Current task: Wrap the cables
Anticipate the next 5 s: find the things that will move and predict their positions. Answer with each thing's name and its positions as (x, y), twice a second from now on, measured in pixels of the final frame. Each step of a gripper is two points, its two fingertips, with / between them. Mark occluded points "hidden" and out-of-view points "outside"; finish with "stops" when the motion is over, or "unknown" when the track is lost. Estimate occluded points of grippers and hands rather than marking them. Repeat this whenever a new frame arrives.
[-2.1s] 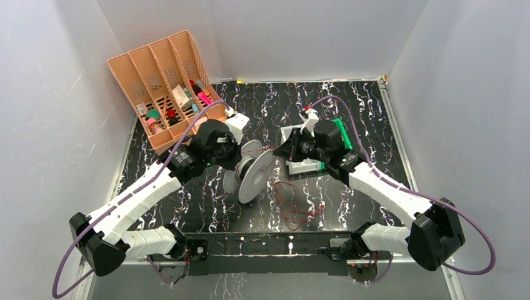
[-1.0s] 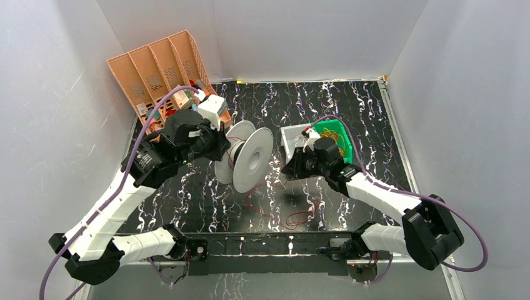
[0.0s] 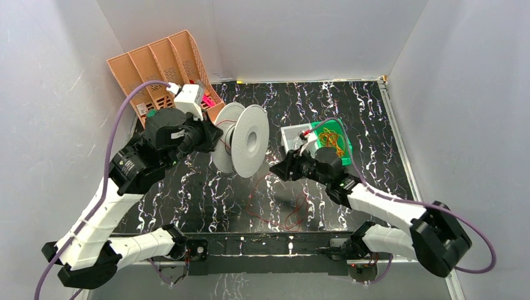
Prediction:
white cable spool: (240, 139) (237, 134) (234, 130) (229, 123) (226, 130) (224, 149) (228, 163) (234, 172) (240, 180) (245, 174) (241, 156)
thin red cable: (267, 186) (266, 185) (265, 183) (260, 184) (258, 191) (260, 196) (264, 197) (268, 196) (271, 195) (267, 187) (264, 180)
robot's left gripper: (220, 130)/(222, 130) (214, 126)/(216, 126) (213, 121)/(215, 122) (207, 116)/(209, 116) (208, 124)/(210, 124) (211, 136)/(213, 136) (219, 148)/(221, 148) (228, 152)/(230, 153) (232, 160)/(233, 161) (235, 164)/(236, 165) (230, 149)/(231, 150)
robot's right gripper: (270, 168)/(278, 164) (272, 160)/(284, 155) (263, 163)/(270, 160) (250, 183)/(250, 183) (234, 186)/(234, 186) (231, 170)/(231, 170) (239, 160)/(239, 160) (253, 155)/(253, 155) (271, 152)/(272, 152) (282, 164)/(285, 163) (274, 170)/(282, 167)

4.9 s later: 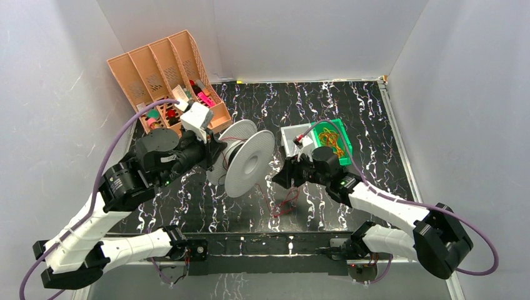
white cable spool: (241, 158) (240, 147) (238, 135) (236, 127) (235, 142) (238, 150) (243, 167) (248, 172) (248, 178) (246, 174) (245, 160)
thin red cable: (264, 181) (261, 175) (255, 175) (249, 177) (249, 182) (257, 180) (263, 166) (268, 168) (264, 174) (260, 178) (257, 173)
robot's left gripper: (225, 142)/(227, 142) (224, 132)/(226, 133) (220, 123)/(222, 123) (223, 119)/(225, 119) (221, 126)/(223, 126) (228, 136)/(230, 136) (239, 150)/(240, 151) (242, 159)/(244, 161) (239, 169)/(240, 170) (230, 156)/(231, 157) (227, 143)/(228, 144)
robot's right gripper: (272, 178)/(281, 173) (261, 192)/(269, 189) (255, 202)/(255, 202) (243, 210)/(243, 210) (239, 193)/(239, 193) (251, 166)/(251, 166) (261, 139)/(261, 139) (275, 147)/(275, 147) (277, 170)/(281, 168) (273, 175)/(280, 171) (276, 183)/(286, 178)

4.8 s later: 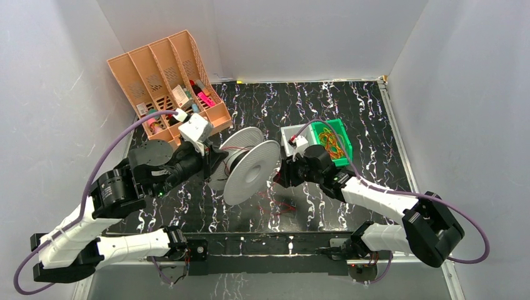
white cable spool: (244, 165) (246, 154) (246, 151) (244, 144) (240, 126) (241, 108) (249, 121) (246, 153) (248, 168) (248, 181) (242, 191)
thin red cable: (260, 178) (254, 167) (253, 165) (252, 158) (252, 154) (250, 158) (248, 164) (256, 168) (256, 169) (253, 170) (248, 178)
robot's left gripper: (227, 150)/(229, 151) (228, 140)/(230, 141) (229, 138)/(230, 139) (225, 133)/(227, 133) (224, 116)/(225, 116) (227, 103)/(229, 103) (237, 111)/(239, 111) (238, 134)/(239, 134) (243, 149)/(244, 150) (247, 160)/(249, 161) (244, 171)/(245, 172)
robot's right gripper: (274, 178)/(281, 175) (276, 187)/(287, 181) (267, 187)/(278, 181) (271, 190)/(271, 190) (266, 202)/(266, 202) (251, 212)/(251, 212) (244, 216)/(244, 216) (263, 187)/(263, 187) (274, 166)/(274, 166) (276, 136)/(276, 136) (277, 140)/(277, 140)

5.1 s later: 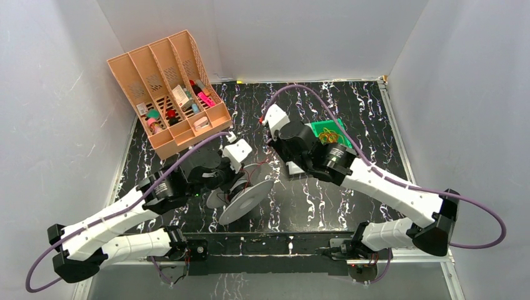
white cable spool: (240, 193) (237, 190) (235, 185) (237, 172) (239, 162) (239, 157) (239, 152) (240, 145) (247, 131) (244, 146) (243, 163)
thin red cable: (247, 180) (241, 181) (238, 176) (241, 167) (242, 160) (242, 155) (242, 151) (248, 150) (250, 153) (248, 162) (248, 167)
robot's left gripper: (243, 171)/(244, 172) (239, 168)/(240, 169) (234, 162)/(236, 164) (235, 146)/(237, 147) (234, 133)/(236, 133) (233, 129)/(235, 130) (232, 127)/(234, 128) (233, 118)/(235, 119) (235, 112)/(237, 112) (234, 128)/(235, 128) (244, 139)/(245, 140)
robot's right gripper: (278, 142)/(278, 142) (284, 166)/(288, 163) (282, 183)/(288, 180) (270, 190)/(283, 182) (279, 171)/(300, 161) (283, 164)/(297, 155) (285, 164)/(285, 164) (277, 189)/(277, 189) (254, 208)/(254, 208) (252, 197)/(252, 197) (268, 172)/(268, 172)

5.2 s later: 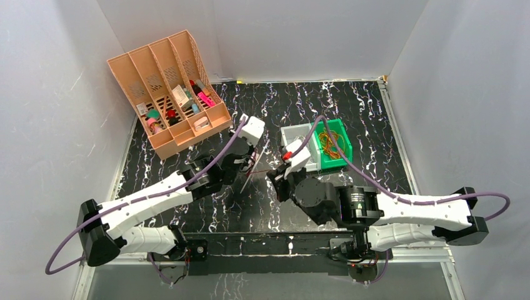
white cable spool: (243, 167) (247, 177) (249, 179) (248, 187) (250, 190) (249, 196) (250, 196) (253, 197) (253, 194) (246, 181) (235, 160)
thin red cable: (248, 168) (252, 174) (252, 179) (252, 189) (254, 192) (254, 197) (253, 198) (254, 198) (253, 196) (247, 186) hidden
robot's left gripper: (244, 139)/(246, 140) (252, 158)/(253, 159) (247, 167)/(248, 169) (246, 176)/(247, 178) (248, 178)/(249, 180) (249, 185)/(249, 187) (249, 184)/(250, 186) (254, 184)/(254, 186) (257, 182)/(258, 184) (251, 177)/(251, 179) (250, 157)/(250, 159)
robot's right gripper: (268, 172)/(268, 172) (280, 155)/(280, 155) (284, 172)/(284, 172) (280, 186)/(280, 186) (283, 180)/(283, 180) (279, 189)/(279, 189) (271, 197)/(271, 197) (269, 199)/(269, 199) (274, 195)/(276, 191) (291, 180)/(303, 172) (302, 171)/(320, 167)

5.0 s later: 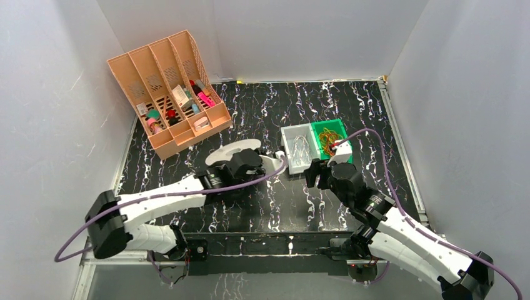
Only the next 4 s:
white cable spool: (234, 159) (236, 148) (236, 150) (231, 153) stops
robot's left gripper: (249, 149)/(250, 151) (255, 140)/(255, 141) (255, 143)/(255, 144) (248, 149)/(248, 153) (246, 155)/(250, 167) (248, 159)/(260, 176) (257, 148)/(275, 168) (213, 130)/(238, 135) (189, 132)/(216, 128)
robot's right gripper: (305, 170)/(323, 168) (308, 173)/(327, 172) (323, 173)/(342, 178) (328, 171)/(348, 178) (329, 172)/(349, 179) (328, 173)/(349, 181) (321, 171)/(345, 176) (310, 154)/(332, 159) (315, 141)/(339, 146)

